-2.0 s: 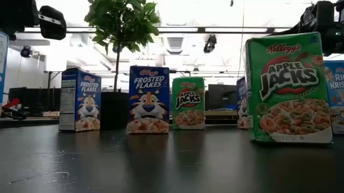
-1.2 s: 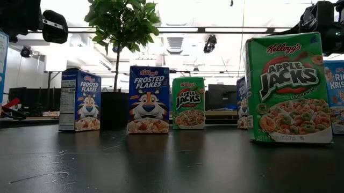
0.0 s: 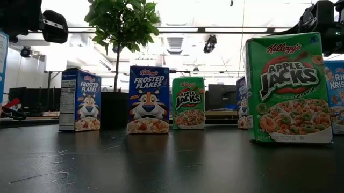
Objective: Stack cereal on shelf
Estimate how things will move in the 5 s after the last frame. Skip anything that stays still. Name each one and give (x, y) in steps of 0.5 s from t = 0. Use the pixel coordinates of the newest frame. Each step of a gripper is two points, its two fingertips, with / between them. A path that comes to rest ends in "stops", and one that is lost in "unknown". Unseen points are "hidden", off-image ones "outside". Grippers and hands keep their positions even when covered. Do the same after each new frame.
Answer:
blue Frosted Flakes box: (250, 102) (250, 102) (250, 102) (250, 102) (250, 102) (250, 102) (250, 102) (250, 102) (250, 103) (247, 100) (238, 88)
left gripper: (62, 39)/(14, 40) (62, 39)/(14, 40) (63, 41)/(16, 40) (63, 37)/(16, 37) (60, 24)/(17, 29) (55, 6)/(15, 13) (54, 0)/(13, 7) stops
right gripper: (264, 37)/(272, 39) (264, 36)/(271, 38) (263, 19)/(275, 30) (248, 10)/(277, 32) (241, 25)/(274, 34) (250, 26)/(279, 44) (251, 46)/(274, 56) (238, 69)/(263, 71) (239, 81)/(258, 82) (241, 83)/(250, 83) (234, 72)/(243, 72)

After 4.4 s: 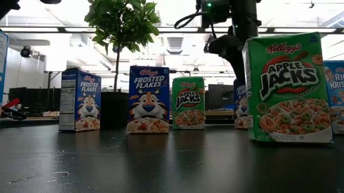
blue Frosted Flakes box: (248, 103) (240, 91) (232, 78) (217, 80) (197, 90) hidden (181, 95) stops
right gripper: (242, 86)/(252, 86) (236, 74)/(244, 74) (229, 63)/(237, 63) (215, 65)/(221, 66) (196, 78)/(200, 79) (190, 83)/(193, 84) (187, 84)/(191, 85) (184, 83)/(189, 84) (181, 82)/(186, 83) (180, 81)/(185, 82) (187, 80)/(192, 79)

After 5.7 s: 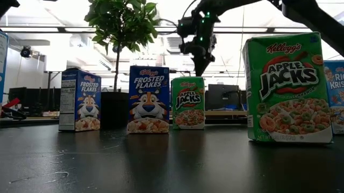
green Apple Jacks box: (189, 103) (189, 103) (189, 103) (189, 103) (189, 103) (189, 103) (189, 103) (189, 103) (189, 103) (190, 97) (196, 83)
right gripper: (198, 79)/(201, 76) (194, 82)/(198, 81) (191, 86)/(194, 86) (190, 86)/(194, 86) (191, 86)/(194, 86) (193, 69)/(201, 66) (192, 59)/(210, 55) (193, 71)/(211, 64) (194, 83)/(203, 78) (194, 83)/(200, 80) (199, 71)/(204, 68)

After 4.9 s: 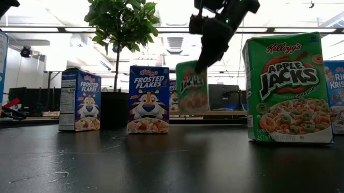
green Apple Jacks box: (192, 86) (204, 77) (206, 88) (208, 93) (209, 94) (209, 94) (209, 94) stops
right gripper: (196, 73)/(201, 71) (207, 67)/(211, 65) (209, 78)/(213, 77) (211, 85)/(215, 83) (209, 69)/(212, 65) (207, 70)/(211, 67) (209, 89)/(212, 88) (214, 95)/(218, 94) (210, 100)/(214, 99) (207, 104)/(210, 103) (206, 103)/(209, 102)

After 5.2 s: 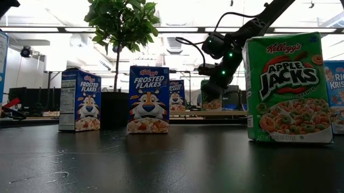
light blue Rice Krispies box: (342, 97) (342, 97) (342, 97) (342, 97) (342, 97) (342, 97) (342, 97) (342, 97) (341, 97) (336, 89) (284, 62)
right gripper: (206, 103)/(209, 102) (210, 102)/(213, 101) (210, 94)/(213, 93) (218, 64)/(223, 63) (264, 28)/(281, 32) (298, 11)/(329, 22) (304, 16)/(317, 34) (329, 65)/(316, 60) (339, 71)/(324, 71) (333, 65)/(325, 65) (284, 43)/(283, 44)

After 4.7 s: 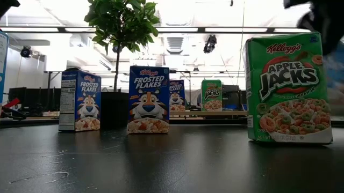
light blue Rice Krispies box: (329, 73) (254, 54) (246, 79) (239, 90) (237, 93) stops
right gripper: (325, 54)/(318, 54) (256, 36)/(260, 38) (245, 65)/(249, 66) (241, 78)/(244, 79) (239, 83)/(243, 83) (235, 71)/(245, 70) (235, 76)/(243, 74) (237, 81)/(241, 80) (235, 71)/(239, 69) (234, 88)/(238, 87) (242, 98)/(245, 97)

